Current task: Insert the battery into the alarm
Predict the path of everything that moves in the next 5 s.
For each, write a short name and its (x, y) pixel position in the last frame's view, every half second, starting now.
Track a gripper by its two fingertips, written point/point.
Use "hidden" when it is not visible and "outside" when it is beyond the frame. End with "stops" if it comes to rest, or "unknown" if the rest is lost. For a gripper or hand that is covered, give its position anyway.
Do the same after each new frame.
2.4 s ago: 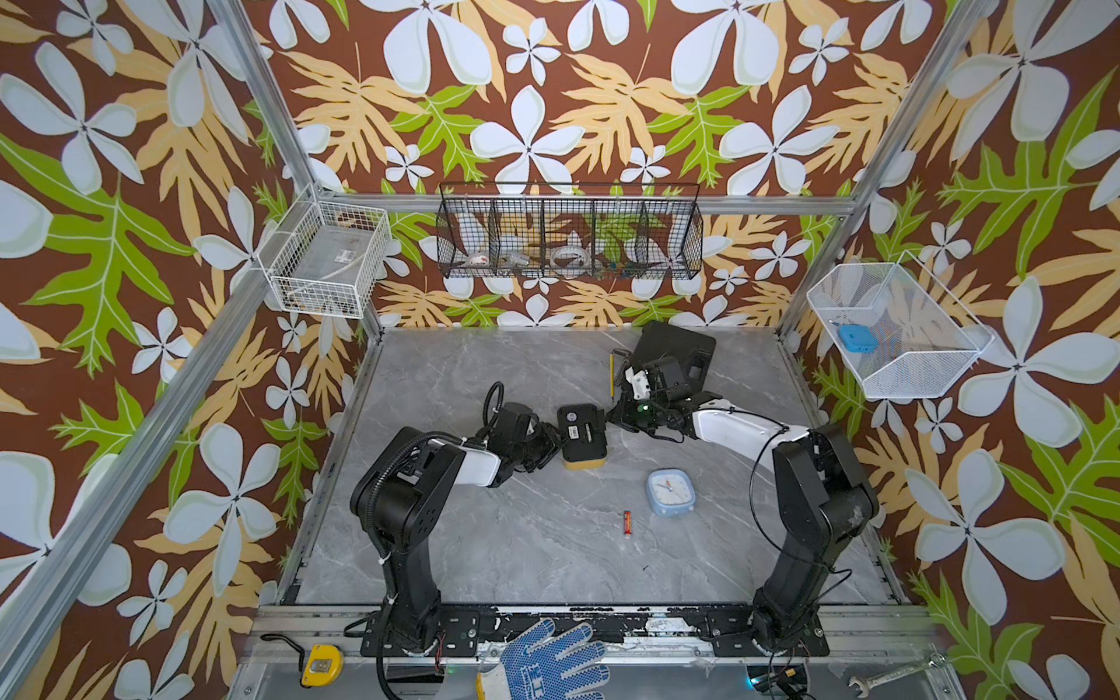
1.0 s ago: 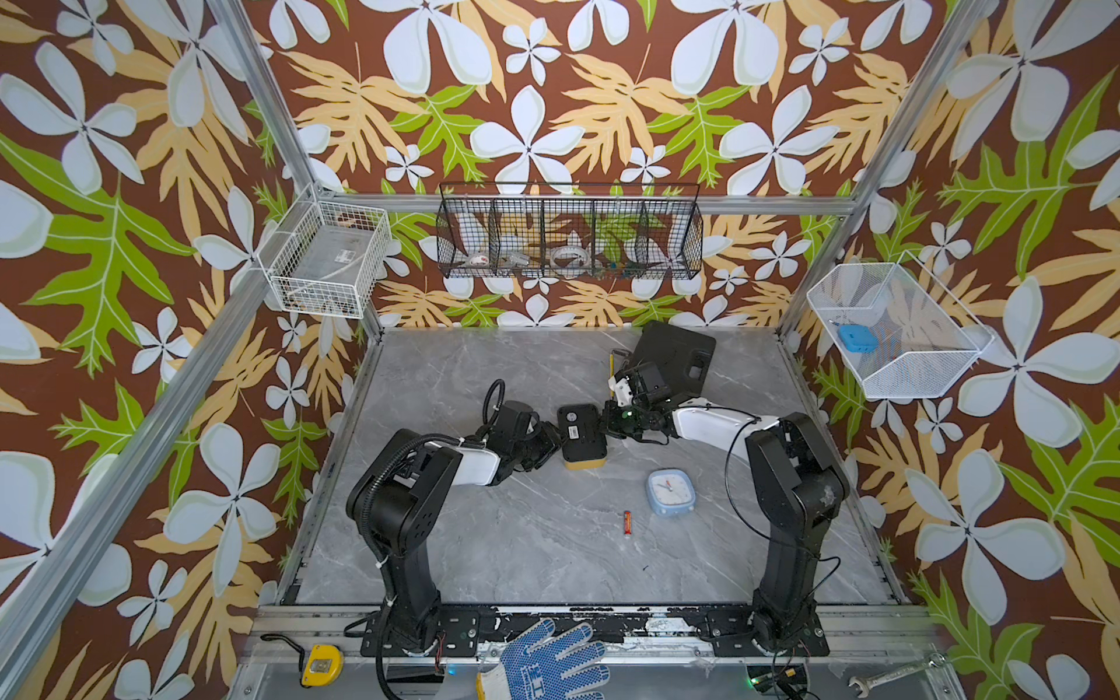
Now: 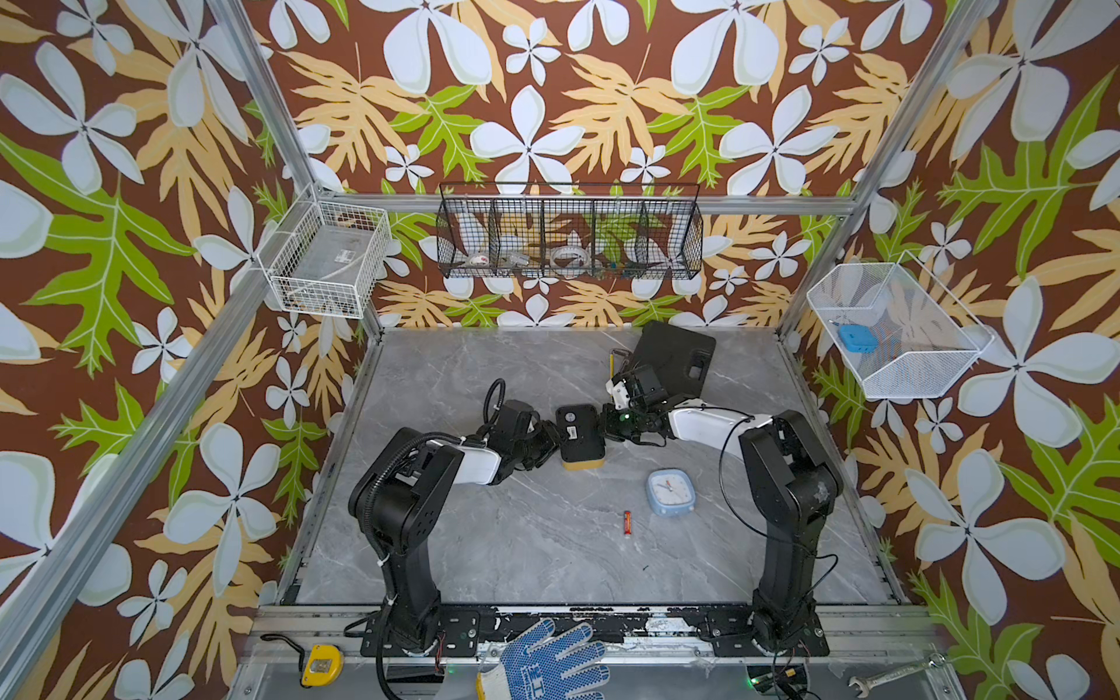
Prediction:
yellow alarm clock with black back: (581, 436) (584, 436) (586, 436) (586, 436) (586, 436) (588, 435) (585, 430) (583, 428) (572, 419) (557, 421) (557, 429)
robot's left gripper: (555, 447)/(568, 435) (553, 448)/(566, 436) (553, 448)/(566, 436) (553, 447)/(566, 435) (552, 447)/(568, 432) (553, 441)/(573, 425) (563, 434)/(575, 422) (564, 433)/(571, 424) (549, 420)/(559, 409) (533, 431)/(544, 418) (535, 437)/(545, 423)
robot's right gripper: (592, 430)/(594, 430) (587, 424)/(601, 426) (588, 409)/(607, 408) (593, 430)/(612, 427) (599, 428)/(606, 426) (603, 426)/(606, 425) (600, 422)/(603, 422) (601, 422)/(615, 422) (601, 421)/(621, 407) (579, 463)/(593, 433) (567, 470)/(578, 440)

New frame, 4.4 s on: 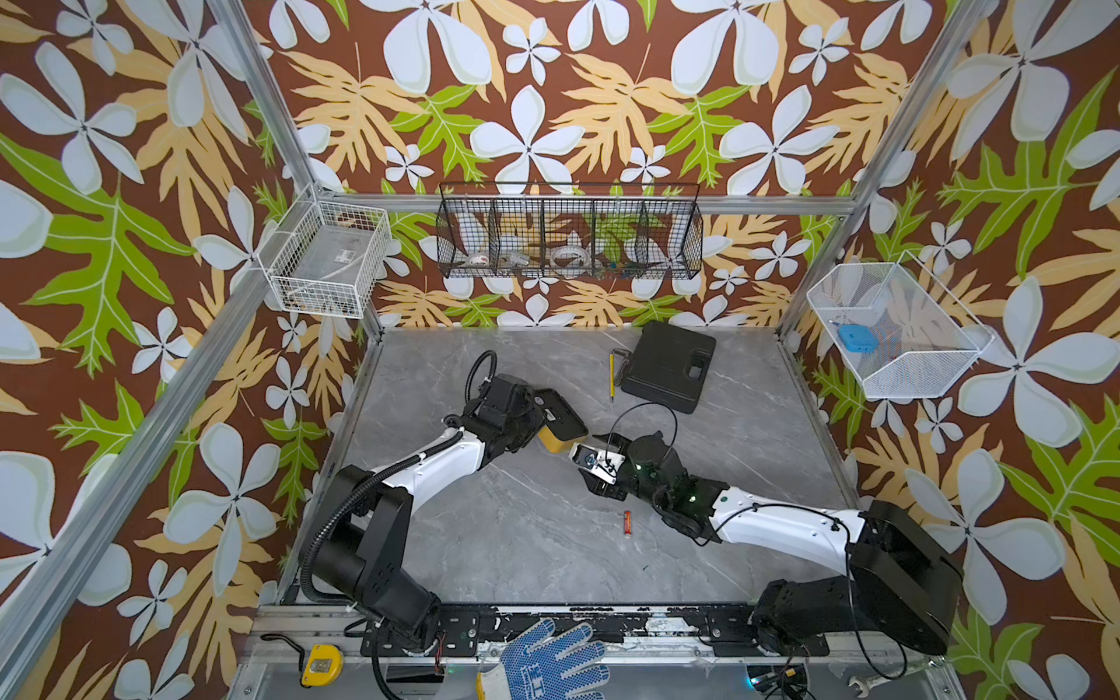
robot's left gripper: (534, 425)/(545, 413) (534, 435)/(544, 422) (537, 438)/(547, 425) (538, 439)/(551, 420) (487, 407)/(516, 379) (477, 416)/(512, 397) (493, 434)/(526, 419) (500, 438)/(531, 422) (507, 431)/(539, 418) (519, 426)/(551, 416) (521, 426)/(553, 416)
robot's right gripper: (581, 468)/(594, 437) (569, 473)/(579, 443) (565, 457)/(575, 434) (567, 454)/(573, 439) (547, 435)/(557, 420) (549, 446)/(558, 440) (554, 437)/(562, 438) (562, 438)/(576, 444) (579, 412)/(603, 411) (639, 473)/(655, 429) (668, 523)/(674, 476)

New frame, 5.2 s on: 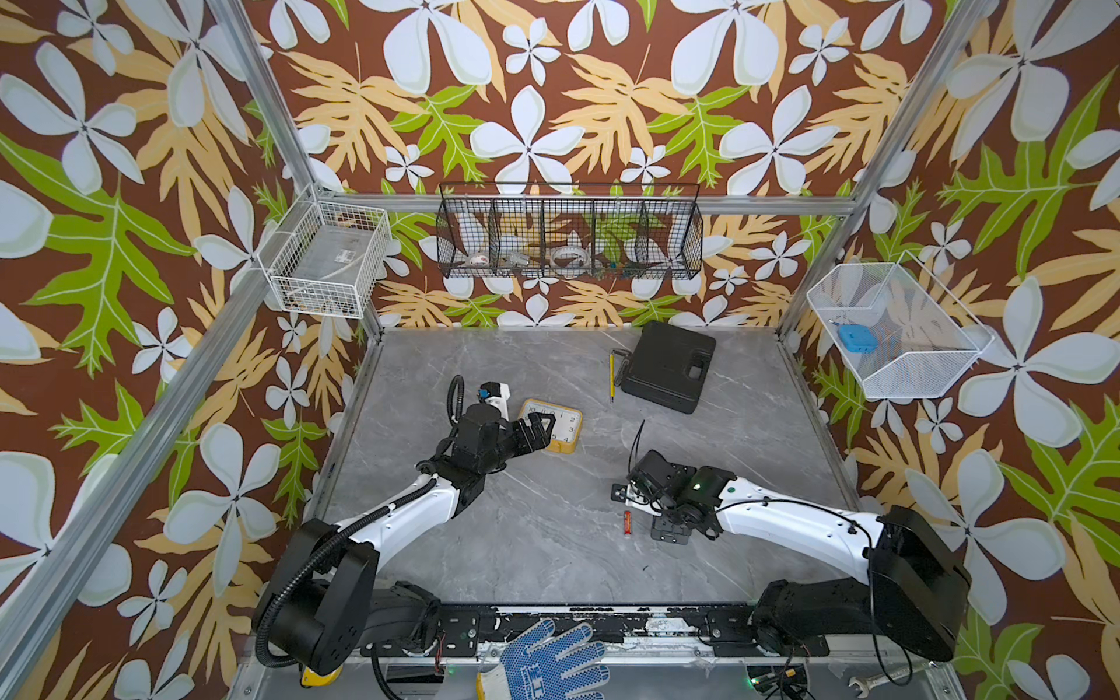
robot's right gripper: (666, 523)/(672, 477) (672, 518)/(679, 474) (669, 511)/(676, 477) (663, 490)/(668, 470) (638, 480)/(656, 444) (646, 502)/(668, 464) (656, 501)/(677, 464) (664, 496)/(680, 468) (664, 481)/(673, 466) (646, 458)/(658, 446) (615, 464)/(629, 456)

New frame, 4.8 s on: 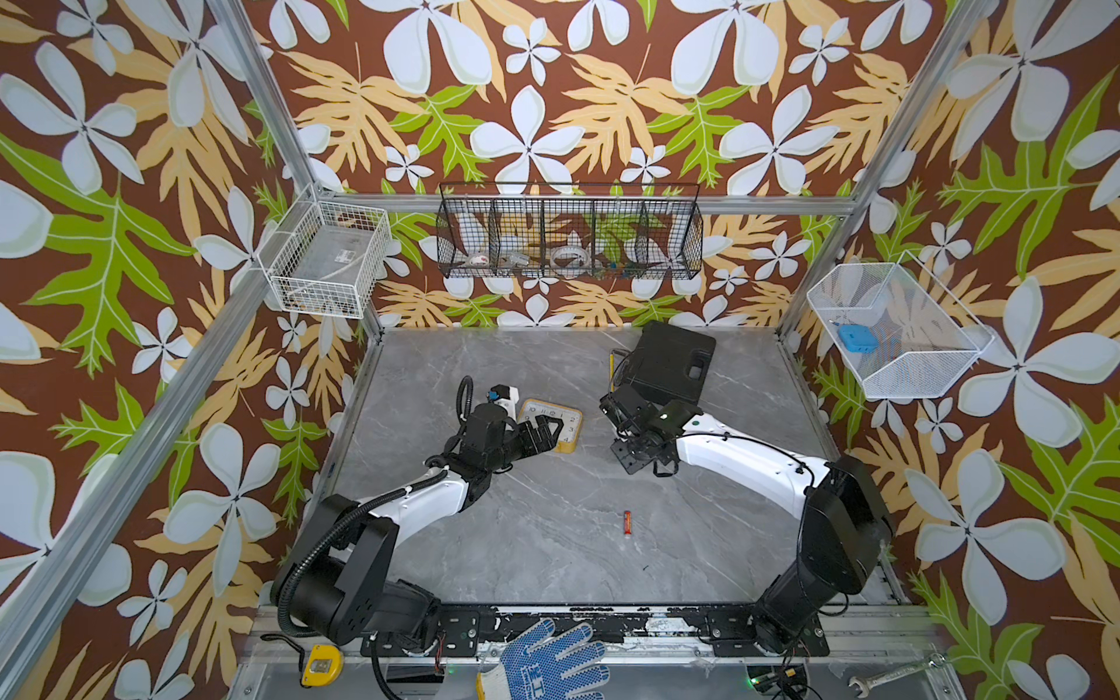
robot's left gripper: (531, 432)/(561, 423) (531, 434)/(561, 424) (536, 445)/(566, 435) (545, 450)/(573, 437) (564, 461)/(589, 443) (579, 456)/(598, 442) (581, 464)/(595, 453) (583, 466)/(596, 456) stops
robot's right gripper: (627, 454)/(641, 444) (609, 470)/(621, 466) (604, 472)/(616, 472) (612, 467)/(630, 473) (624, 452)/(646, 455) (620, 451)/(636, 450) (617, 456)/(630, 454) (616, 462)/(629, 461) (609, 458)/(622, 456) (610, 456)/(618, 455) (615, 449)/(617, 449)

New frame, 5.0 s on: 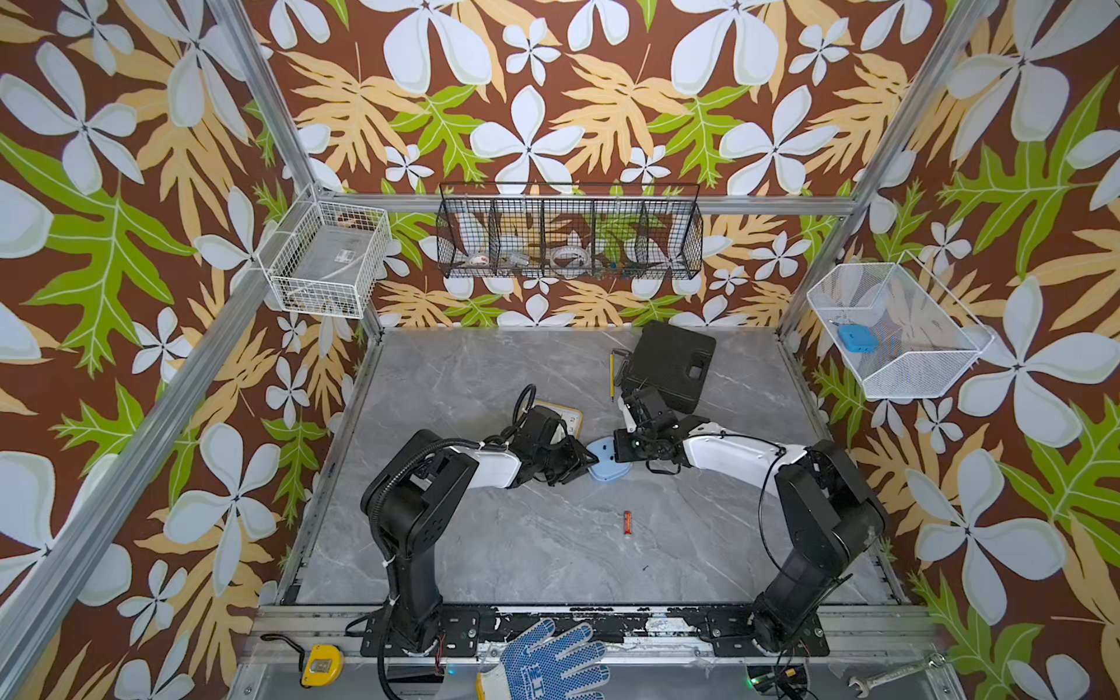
light blue battery cover: (597, 462) (601, 465) (602, 466) (602, 466) (601, 466) (599, 466) (599, 466) (599, 466) (599, 466) (571, 472) (543, 479)
robot's left gripper: (589, 470)/(599, 462) (590, 470)/(599, 462) (590, 471)/(599, 463) (589, 470)/(598, 462) (587, 467)/(598, 458) (578, 449)/(595, 438) (580, 437)/(594, 428) (588, 434)/(593, 430) (588, 431)/(589, 431) (540, 446)/(542, 446) (510, 464)/(512, 464)
robot's right gripper: (615, 449)/(617, 449) (619, 455)/(620, 455) (623, 456)/(629, 454) (615, 459)/(622, 457) (613, 456)/(615, 456) (608, 441)/(610, 441) (595, 437)/(596, 437) (590, 441)/(591, 441) (583, 443)/(596, 442) (618, 445)/(641, 440) (641, 482)/(660, 476)

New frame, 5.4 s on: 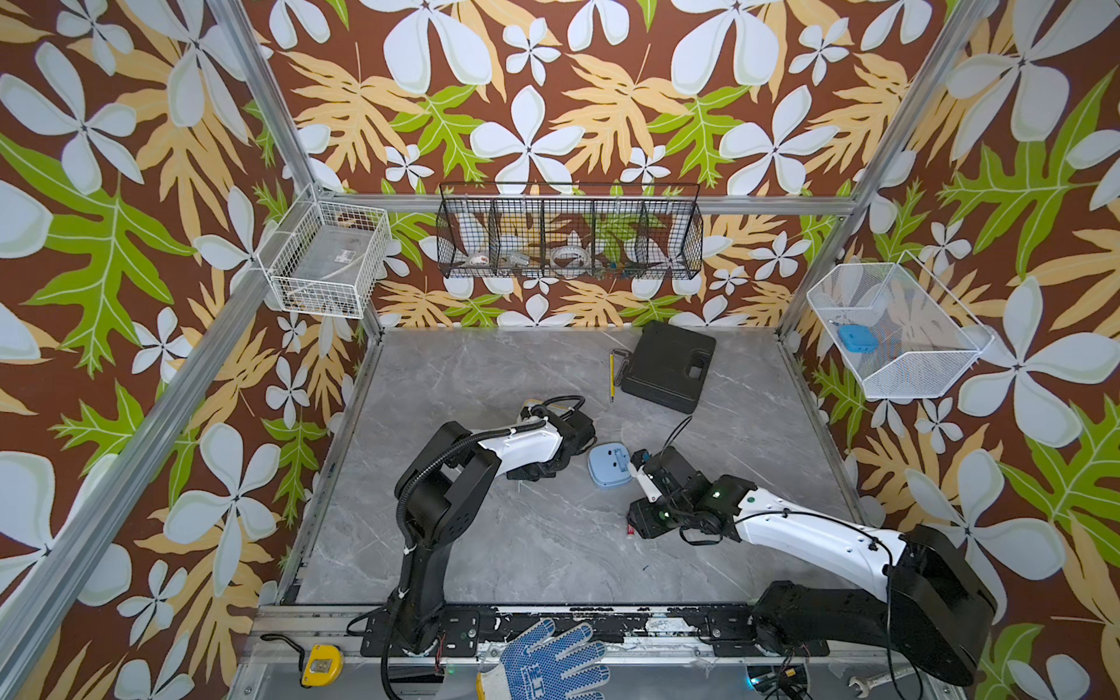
robot's left gripper: (515, 468)/(516, 468) (516, 472)/(517, 472) (522, 471)/(529, 472) (527, 460)/(536, 459) (530, 453)/(539, 452) (531, 454)/(540, 453) (532, 455)/(541, 454) (559, 442)/(567, 440) (592, 444)/(599, 440) stops
robot's right gripper: (629, 519)/(648, 511) (625, 518)/(645, 511) (624, 520)/(641, 513) (624, 517)/(637, 511) (626, 519)/(643, 513) (631, 525)/(644, 520) (635, 525)/(641, 523) (651, 473)/(656, 473) (629, 443)/(633, 442) (623, 449)/(627, 447) (618, 450)/(622, 448)

